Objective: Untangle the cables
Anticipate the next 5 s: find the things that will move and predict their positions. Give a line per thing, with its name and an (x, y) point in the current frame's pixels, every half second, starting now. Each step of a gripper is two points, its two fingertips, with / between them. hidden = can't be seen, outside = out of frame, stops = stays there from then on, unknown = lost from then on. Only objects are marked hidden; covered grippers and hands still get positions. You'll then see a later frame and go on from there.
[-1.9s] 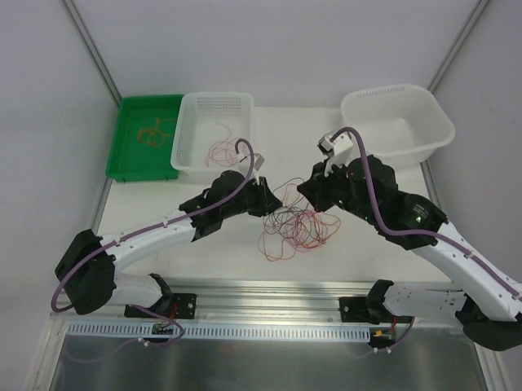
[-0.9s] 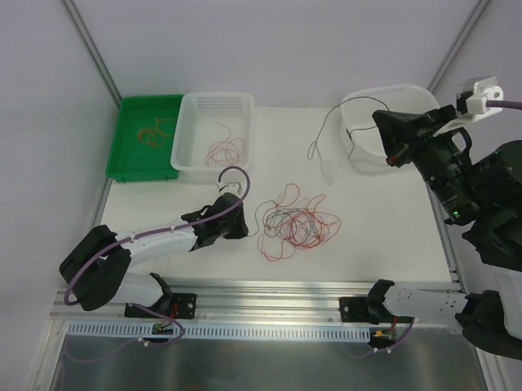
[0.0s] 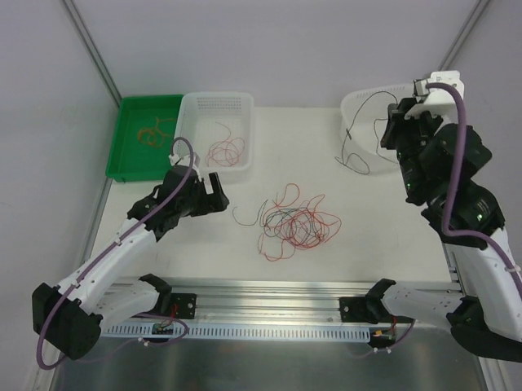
black cable: (367, 134) (376, 119) (382, 112) (378, 120) (375, 126) (371, 133) stops
black cable: (272, 221) (272, 221) (272, 221) (272, 221) (272, 221) (272, 221) (272, 221) (270, 220) (254, 212) (227, 202) (212, 206)
red-orange cable: (299, 224) (299, 224) (299, 224) (299, 224) (299, 224) (299, 224) (299, 224) (298, 224) (301, 225) (310, 228) (316, 229)
thin pink cable: (297, 231) (297, 231) (297, 231) (297, 231) (297, 231) (297, 231) (297, 231) (297, 231) (302, 233) (313, 237) (316, 237)
thin pink cable: (302, 229) (302, 229) (302, 229) (302, 229) (302, 229) (302, 229) (302, 229) (301, 229) (306, 230) (317, 232) (320, 234)
robot's left gripper: (202, 205)/(228, 201) (191, 210)/(219, 209) (184, 211)/(211, 208) (186, 212)/(213, 209) (189, 214)/(215, 211) (218, 218)/(243, 222) (271, 211)/(293, 221) (276, 221)/(277, 221) (250, 201)/(250, 201) (175, 184)/(176, 184) (108, 179)/(109, 178)
robot's right gripper: (393, 104)/(393, 104) (407, 79)/(407, 79) (397, 78)/(399, 79) (363, 114)/(386, 119) (293, 180)/(314, 175) (306, 216)/(327, 216) (315, 223)/(337, 224) (308, 227)/(329, 231) (325, 231)/(325, 231) (358, 225)/(358, 225) (369, 221)/(371, 222)

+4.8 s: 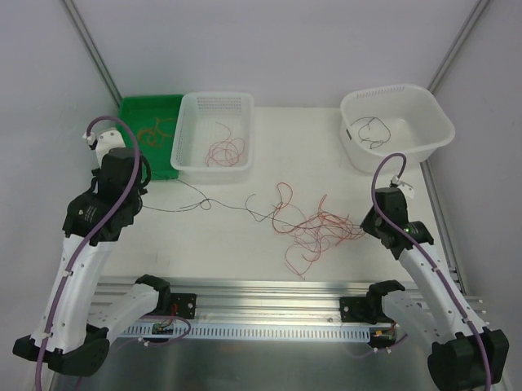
black cable: (300, 216) (296, 219) (294, 220) (294, 220) (295, 178) (317, 140) (328, 140) (315, 151) (313, 152) (330, 142) (381, 128)
black cable: (210, 203) (216, 214) (224, 229) (227, 243) (226, 247) (230, 245) (245, 238) (266, 229) (259, 219) (250, 214) (243, 215)
red-orange cable: (317, 228) (313, 230) (311, 231) (311, 231) (305, 231) (302, 231) (303, 232) (304, 234) (304, 233) (295, 234) (283, 235)
thin pink cable: (319, 237) (311, 238) (308, 239) (308, 239) (300, 239) (296, 238) (300, 240) (302, 243) (301, 244) (288, 246) (272, 245)
thin pink cable: (323, 233) (314, 235) (311, 235) (311, 235) (302, 235) (298, 235) (301, 236) (304, 239) (302, 240) (290, 242) (275, 242)
robot's left gripper: (124, 182)/(125, 182) (151, 180)/(151, 180) (199, 202)/(199, 202) (231, 233)/(232, 233) (242, 244)/(244, 244) (241, 236)/(253, 236) (256, 215)/(276, 222) (290, 215)/(308, 229) (317, 224)/(332, 235) (307, 245)/(307, 245) (279, 249)/(279, 249)
robot's right gripper: (368, 223)/(368, 223) (348, 209)/(367, 214) (298, 213)/(315, 212) (264, 214)/(279, 213) (274, 183)/(274, 183) (349, 94)/(349, 94) (323, 109)/(323, 109) (315, 116)/(315, 116) (315, 118)/(315, 118) (332, 110)/(332, 110) (398, 90)/(398, 90)

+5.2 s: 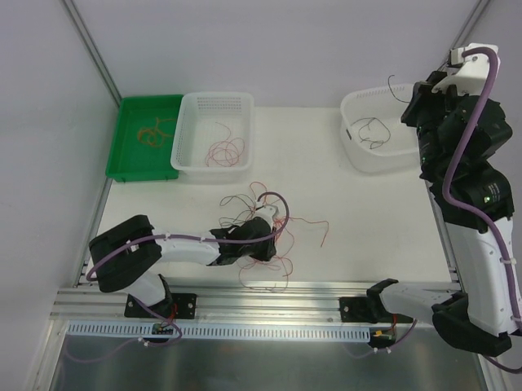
black cable: (412, 122) (387, 132) (403, 82) (397, 109) (382, 131) hidden (378, 135) stops
red-orange cable: (277, 235) (273, 235) (273, 235) (273, 235) (273, 235) (273, 235) (273, 235) (273, 235) (273, 235) (278, 234) (295, 233)
thin pink cable: (266, 244) (262, 241) (262, 241) (262, 241) (262, 241) (262, 241) (262, 241) (262, 241) (262, 241) (259, 234) (247, 221)
thin pink cable: (268, 242) (264, 241) (264, 241) (264, 241) (264, 241) (264, 241) (264, 241) (264, 241) (264, 241) (270, 239) (292, 235)
robot's left gripper: (272, 250)/(276, 251) (267, 202)/(291, 207) (204, 189)/(230, 192) (177, 196)/(207, 200) (175, 195)/(205, 200) (180, 197)/(210, 202) (214, 217)/(239, 222) (242, 237)/(263, 244) (262, 243)/(263, 244) (252, 224)/(253, 225) (197, 190)/(197, 190)
robot's right gripper: (420, 83)/(420, 83) (414, 69)/(414, 69) (412, 30)/(412, 30) (404, 65)/(404, 65) (384, 110)/(400, 118) (359, 120)/(383, 128) (296, 211)/(315, 212) (279, 220)/(295, 220) (278, 226)/(292, 227) (293, 226)/(293, 226) (338, 217)/(338, 217)

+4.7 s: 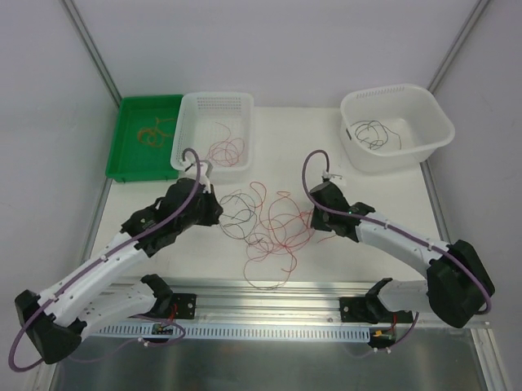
red-orange cable: (283, 234) (305, 232) (307, 231) (306, 230) (302, 226) (294, 226) (284, 230) stops
thin pink cable: (256, 227) (239, 215) (246, 213) (245, 214) (251, 214) (257, 209) (260, 201) (256, 202) (254, 202) stops
thin pink cable: (276, 238) (306, 233) (308, 233) (305, 233) (295, 230) (283, 230) (271, 232) (266, 233) (264, 233) stops
robot's left gripper: (222, 209)/(223, 209) (181, 177)/(181, 177) (201, 180)/(202, 180) (197, 182)/(198, 182) (200, 194)/(207, 195) (216, 205)/(238, 212) (235, 203)/(254, 217) (249, 189)/(268, 208) (253, 184)/(270, 199) (261, 185)/(263, 187) (256, 180)/(256, 180)
robot's right gripper: (314, 221)/(314, 221) (338, 220)/(346, 221) (294, 216)/(311, 210) (253, 255)/(264, 245) (255, 236)/(255, 236) (296, 142)/(296, 142) (279, 156)/(279, 156) (261, 170)/(261, 170) (254, 171)/(254, 171) (252, 176)/(252, 176) (251, 187)/(269, 177)

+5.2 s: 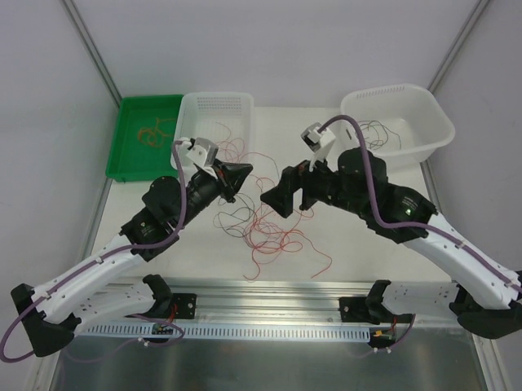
thin pink cable: (250, 198) (247, 155) (227, 123) (218, 105) (215, 113) (206, 105) (217, 85) (219, 108) (220, 133) stops
robot's left gripper: (251, 164)/(252, 165) (233, 106)/(233, 106) (200, 45)/(201, 45) (193, 20)/(193, 20) (201, 65)/(201, 65) (191, 41)/(191, 41) (202, 10)/(203, 10) (207, 35)/(207, 35) (211, 109)/(213, 109) (202, 138)/(227, 132) (222, 202)/(247, 205)
robot's right gripper: (262, 195)/(285, 179) (292, 226)/(311, 204) (305, 234)/(328, 216) (306, 238)/(329, 222) (273, 228)/(291, 214) (276, 239)/(298, 226) (290, 243)/(314, 231) (294, 244)/(319, 233) (296, 246)/(320, 235) (298, 249)/(324, 239) (287, 244)/(304, 238)

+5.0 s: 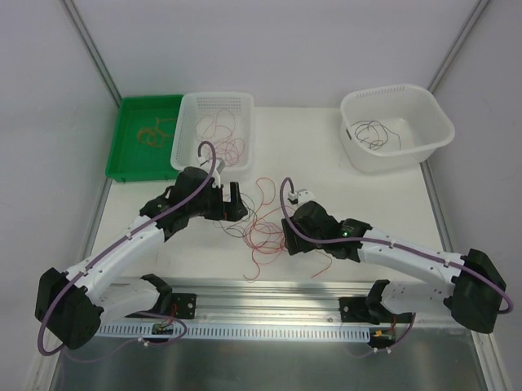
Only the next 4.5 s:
thin pink cable: (259, 233) (259, 233) (265, 231) (280, 221) (317, 201) (321, 197) (301, 204) (294, 209) (291, 213) (283, 210)
robot's left gripper: (222, 207)/(247, 210) (218, 227)/(244, 227) (222, 231)/(245, 230) (233, 233)/(238, 233) (233, 235)/(233, 235) (230, 234)/(235, 233) (243, 220)/(266, 228) (281, 222)/(294, 243) (295, 230)/(295, 231) (282, 182)/(282, 182)
robot's right gripper: (286, 244)/(302, 238) (271, 238)/(281, 235) (277, 235)/(277, 235) (296, 209)/(296, 209) (351, 172)/(351, 172) (377, 147)/(377, 147) (322, 170)/(322, 170) (313, 178)/(313, 178) (315, 185)/(315, 185) (308, 207)/(321, 202)

